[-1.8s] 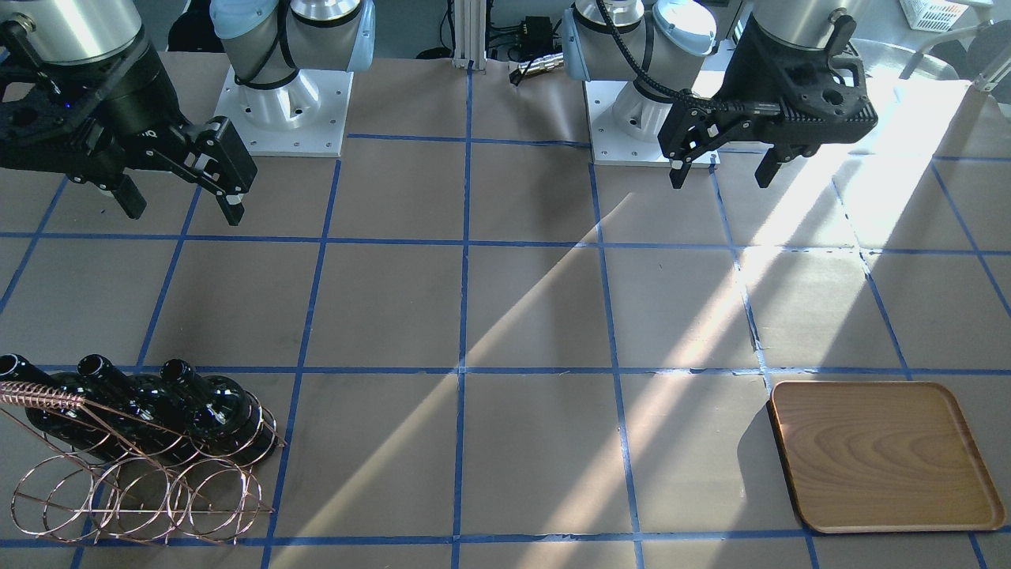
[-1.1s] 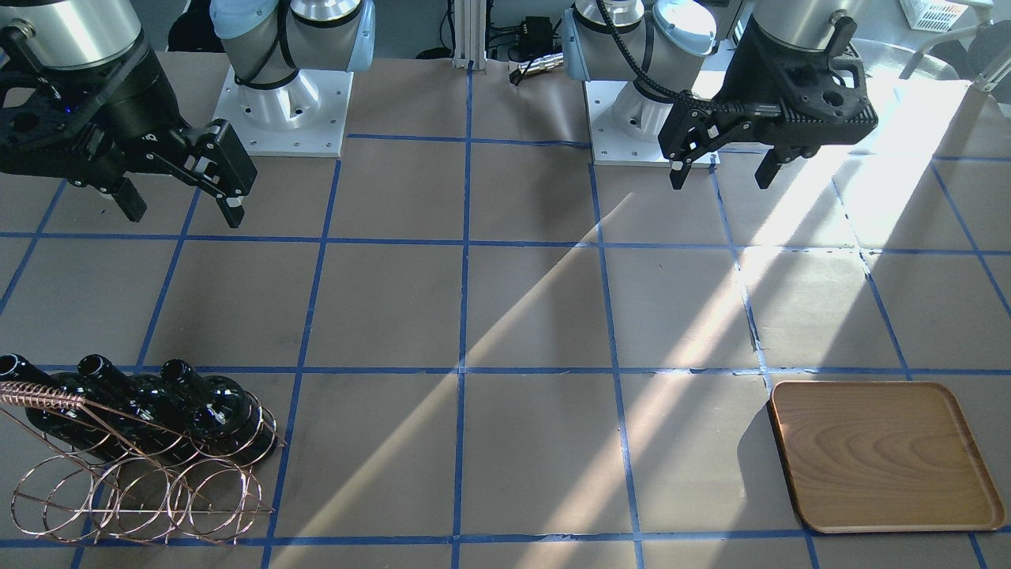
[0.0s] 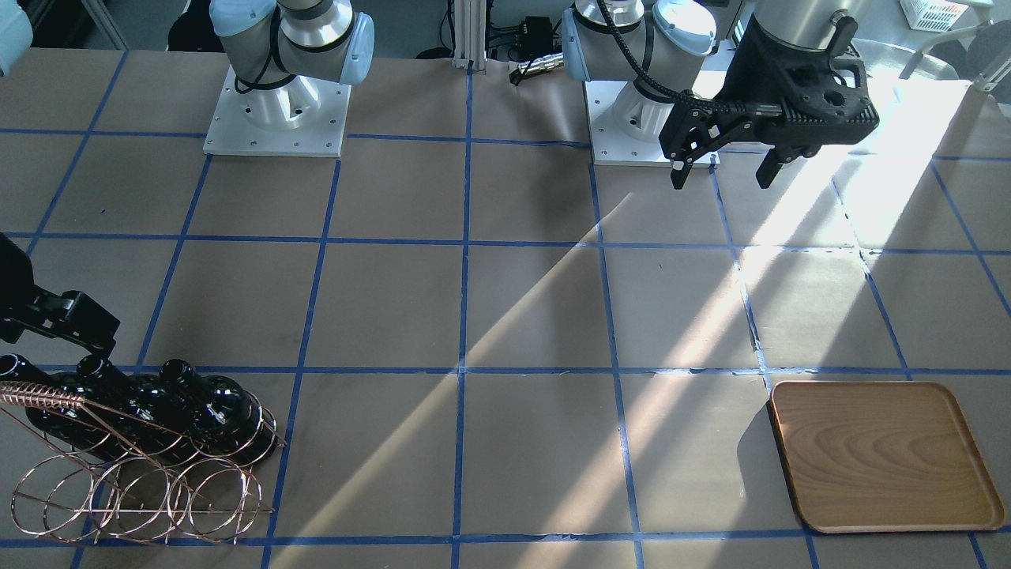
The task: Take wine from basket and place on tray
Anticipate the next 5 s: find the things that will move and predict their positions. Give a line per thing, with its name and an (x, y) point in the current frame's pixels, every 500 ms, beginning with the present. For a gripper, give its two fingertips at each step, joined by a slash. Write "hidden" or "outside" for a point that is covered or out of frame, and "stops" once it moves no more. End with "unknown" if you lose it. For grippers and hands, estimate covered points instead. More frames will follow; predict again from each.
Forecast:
dark wine bottle: (141, 405) (141, 405) (141, 405) (141, 405) (141, 405) (137, 402) (130, 393) (116, 330) (190, 300) (286, 293) (398, 303)
robot's right gripper: (106, 341)/(17, 325) (132, 359)/(49, 346) (152, 360)/(76, 353) (139, 368)/(94, 363) (138, 379)/(92, 375) (132, 381)/(101, 378) (109, 376)/(79, 373) (77, 290)/(43, 286) (125, 247)/(91, 243) (291, 263)/(262, 259) (437, 276)/(412, 271)

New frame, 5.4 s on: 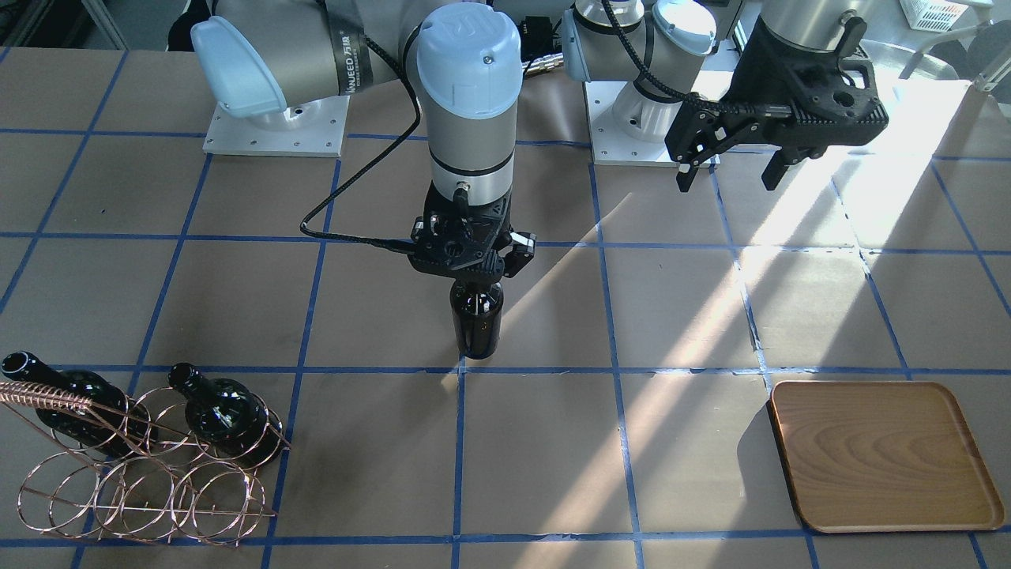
dark wine bottle: (477, 310) (498, 316) (514, 321) (521, 322) (528, 322) stops
robot's left gripper: (767, 181)/(687, 182) (780, 182)/(700, 186) (781, 182)/(702, 186) (779, 183)/(700, 186) (779, 182)/(700, 186) (778, 182)/(699, 186) (774, 176)/(697, 181) (767, 188)/(691, 192) (702, 217)/(625, 215) (619, 241)/(545, 233) (575, 270)/(507, 261)
robot's right gripper: (482, 272)/(459, 267) (503, 272)/(480, 268) (526, 281)/(503, 277) (530, 283)/(506, 278) (538, 280)/(504, 274) (557, 277)/(490, 264) (545, 255)/(473, 245) (442, 224)/(361, 219) (313, 194)/(226, 189) (266, 189)/(177, 181) (247, 179)/(156, 169)

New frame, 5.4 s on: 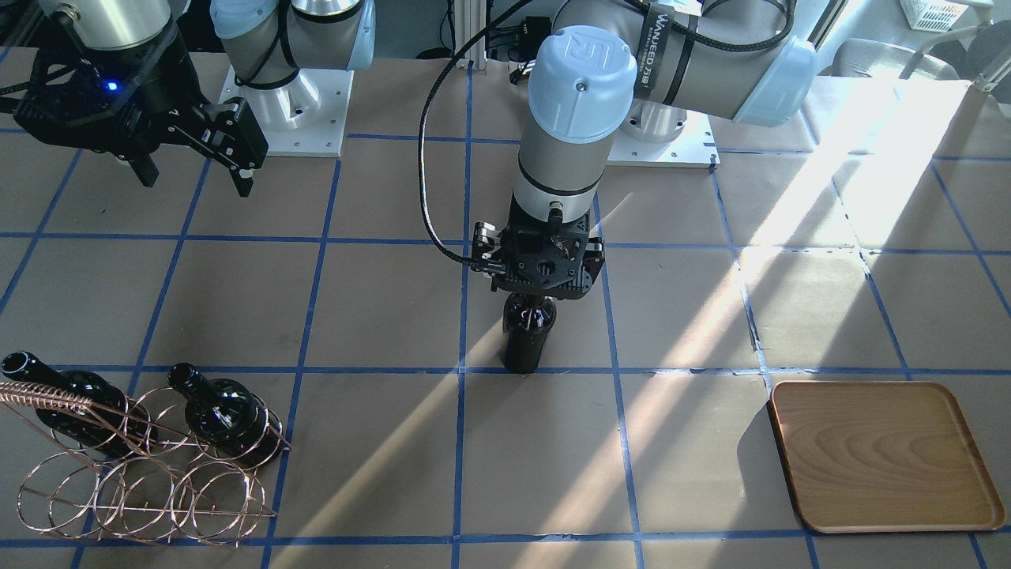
dark wine bottle: (529, 322) (529, 322) (529, 322) (532, 321) (580, 332) (670, 351) (776, 370) (883, 389) (926, 409) (938, 430) (941, 435)
robot's left gripper: (568, 275)/(505, 266) (568, 276)/(518, 270) (565, 276)/(529, 272) (559, 274)/(536, 271) (600, 278)/(574, 277) (732, 302)/(703, 300) (895, 313)/(866, 311) (985, 342)/(956, 339) outside/(986, 378) outside/(991, 394) outside/(991, 399)
robot's right gripper: (244, 187)/(153, 176) (257, 208)/(166, 201) stops

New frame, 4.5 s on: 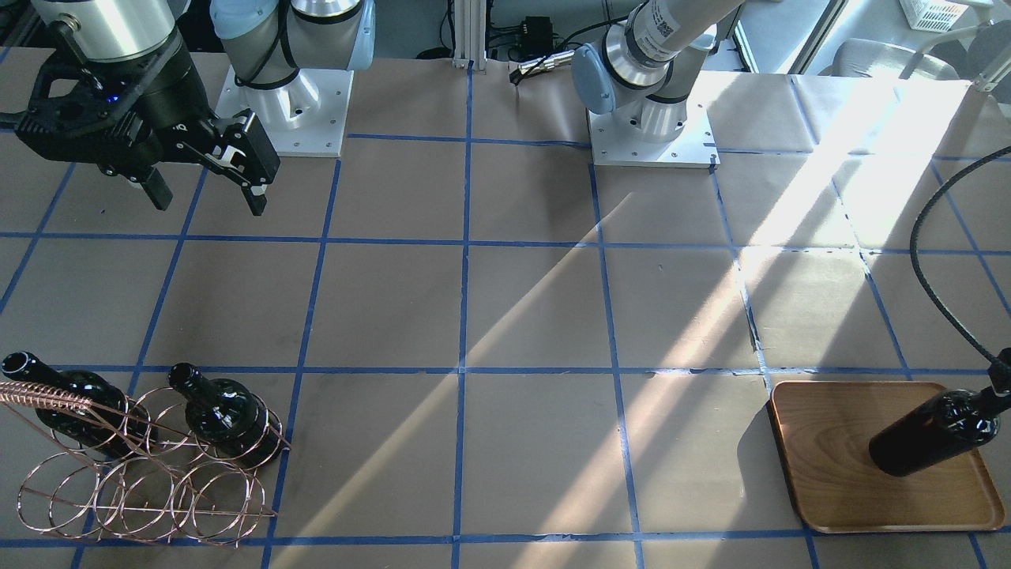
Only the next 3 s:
robot's left gripper: outside/(991, 394) outside/(991, 399) (1009, 408)/(984, 405) outside/(982, 403) outside/(973, 383) (1009, 288)/(931, 285) (853, 209)/(770, 208)

